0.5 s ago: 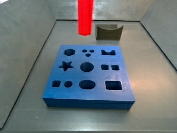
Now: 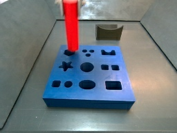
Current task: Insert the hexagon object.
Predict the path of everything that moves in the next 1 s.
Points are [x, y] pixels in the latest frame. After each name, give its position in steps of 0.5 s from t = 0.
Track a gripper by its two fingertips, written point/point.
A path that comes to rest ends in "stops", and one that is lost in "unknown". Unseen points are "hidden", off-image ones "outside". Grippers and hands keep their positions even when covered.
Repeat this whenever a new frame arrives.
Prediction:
red hexagonal peg: [71, 26] [67, 32] [68, 45]
robot gripper: [62, 16]/[79, 16] [57, 23]/[73, 23] [61, 38]/[75, 38]

